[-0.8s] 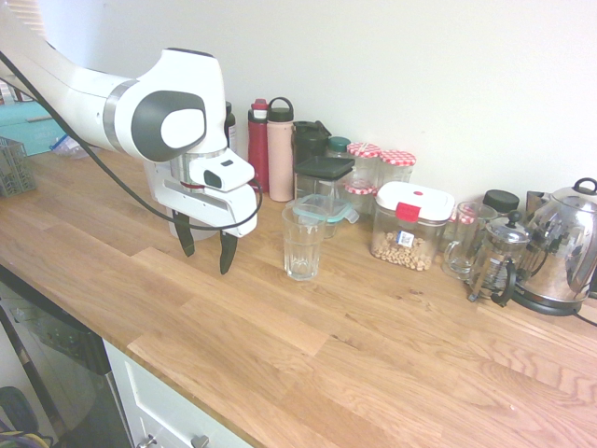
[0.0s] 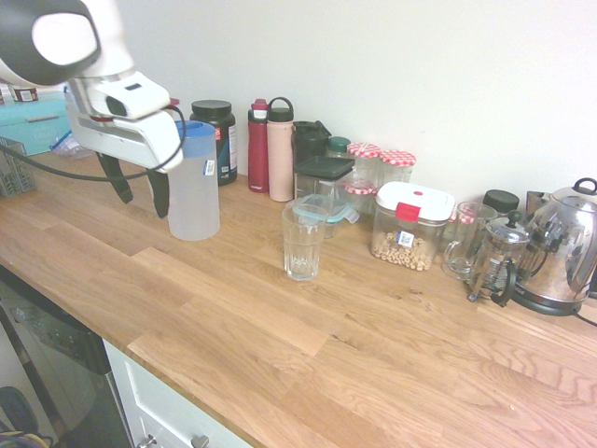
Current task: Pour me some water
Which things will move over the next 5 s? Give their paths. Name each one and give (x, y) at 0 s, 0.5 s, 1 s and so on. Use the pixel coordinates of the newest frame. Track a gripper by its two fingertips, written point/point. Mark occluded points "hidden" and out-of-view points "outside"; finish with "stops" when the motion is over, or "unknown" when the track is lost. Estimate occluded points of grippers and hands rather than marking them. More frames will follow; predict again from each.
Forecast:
translucent pitcher with blue lid: (188, 180) (188, 180) (188, 180) (187, 180) (186, 179) (182, 180) (179, 189) (206, 231) (272, 258) (338, 253) (360, 244)
gripper: (169, 213)/(135, 200) (153, 174)/(120, 166) (177, 172)/(147, 164) (177, 170)/(151, 164) (168, 171)/(154, 168) (164, 170)/(162, 169) (148, 170)/(145, 169) (164, 203)/(160, 202) (253, 247)/(248, 246) (355, 217)/(349, 217) (379, 202)/(374, 203)

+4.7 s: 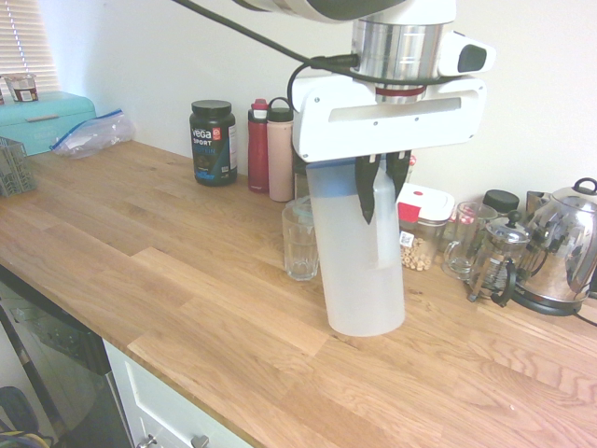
translucent pitcher with blue lid: (358, 245) (362, 244) (367, 239) (372, 234) (377, 229) (382, 224) (364, 222) (285, 198) (206, 175) (152, 158) (159, 170)
gripper: (375, 211)/(370, 212) (363, 204)/(359, 206) (362, 191)/(358, 193) (362, 186)/(358, 188) (366, 178)/(363, 180) (389, 175)/(384, 177) (371, 188)/(365, 188) (308, 221)/(303, 220) (194, 171)/(189, 170) (109, 147)/(105, 146) (128, 160)/(126, 159)

